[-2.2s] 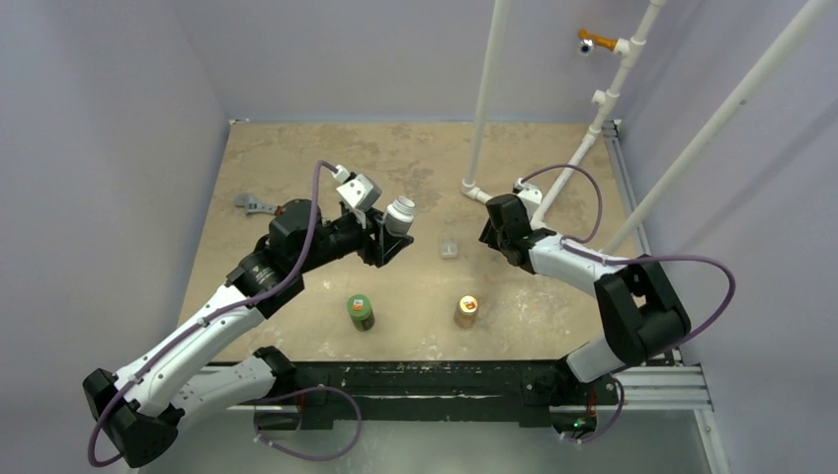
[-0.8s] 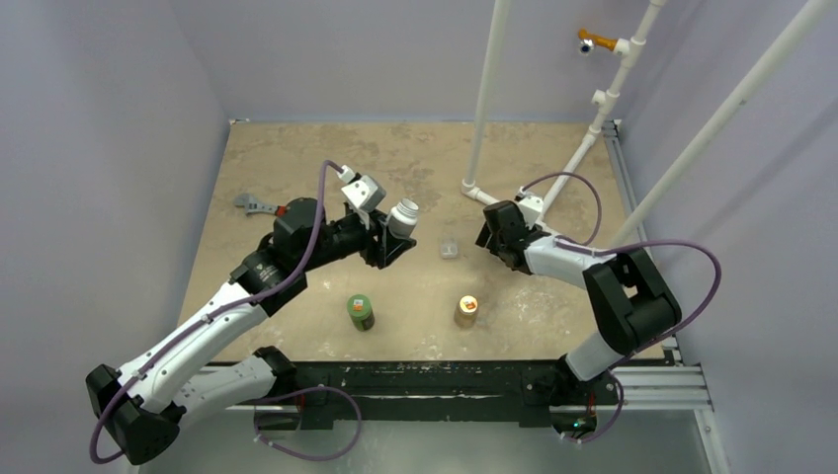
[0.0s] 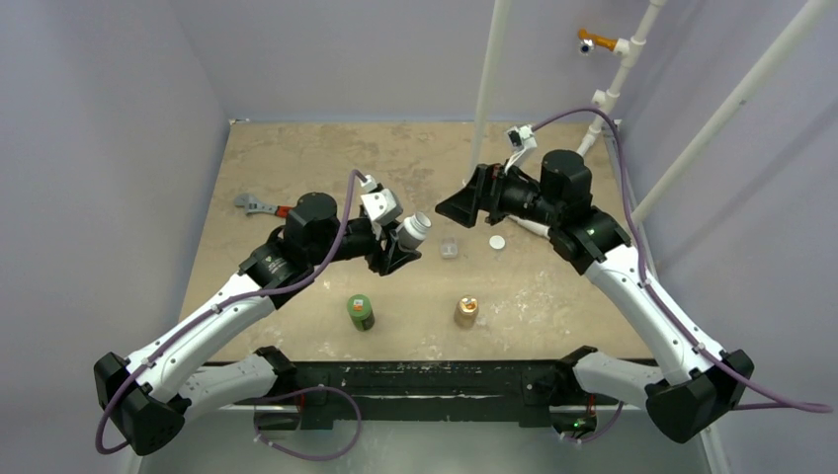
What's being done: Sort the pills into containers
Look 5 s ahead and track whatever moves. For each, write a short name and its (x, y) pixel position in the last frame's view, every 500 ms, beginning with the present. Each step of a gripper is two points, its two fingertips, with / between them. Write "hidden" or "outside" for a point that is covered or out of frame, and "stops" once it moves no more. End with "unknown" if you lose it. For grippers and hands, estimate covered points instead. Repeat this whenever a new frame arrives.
white pill bottle with blue label: (411, 232) (410, 234) (411, 234) (418, 226) (421, 221) (419, 221) (419, 220) (422, 219) (419, 218) stops
robot's left gripper: (413, 235)/(422, 253) (417, 235)/(424, 255) (420, 238)/(427, 257) (417, 231)/(429, 258) (410, 219)/(425, 247) (414, 219)/(424, 241) (419, 221)/(426, 239) (421, 221)/(428, 238) (419, 220)/(427, 237) (411, 220)/(421, 234) (407, 220)/(418, 233)
robot's right gripper: (437, 207)/(458, 200) (409, 236)/(427, 224) (409, 238)/(416, 235) (418, 224)/(426, 223) (421, 212)/(425, 212) (421, 216)/(425, 217) (421, 214)/(425, 215) (422, 213)/(427, 215) (420, 212)/(430, 215) (437, 192)/(460, 196) (462, 209)/(479, 212)

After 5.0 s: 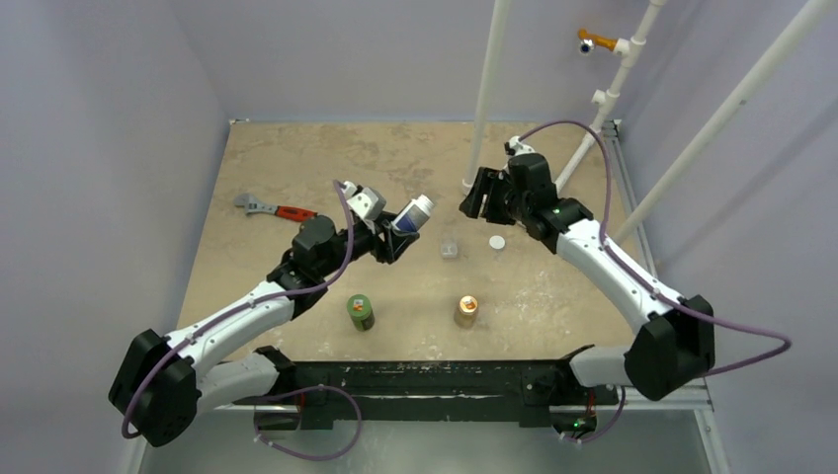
white pill bottle with blue label: (412, 216) (414, 220) (416, 225) (418, 229) (407, 247) (407, 251) (415, 252) (417, 252) stops
small clear pill box: (449, 247) (448, 248) (446, 249) (445, 250) (439, 259) stops
robot's left gripper: (406, 221)/(418, 233) (408, 221)/(420, 235) (411, 224)/(422, 237) (410, 233)/(422, 245) (397, 257)/(409, 267) (397, 262)/(408, 272) (408, 256)/(418, 268) stops
robot's right gripper: (461, 206)/(480, 209) (449, 229)/(461, 229) (452, 228)/(455, 228) (448, 227)/(448, 227) (440, 236)/(440, 236) stops

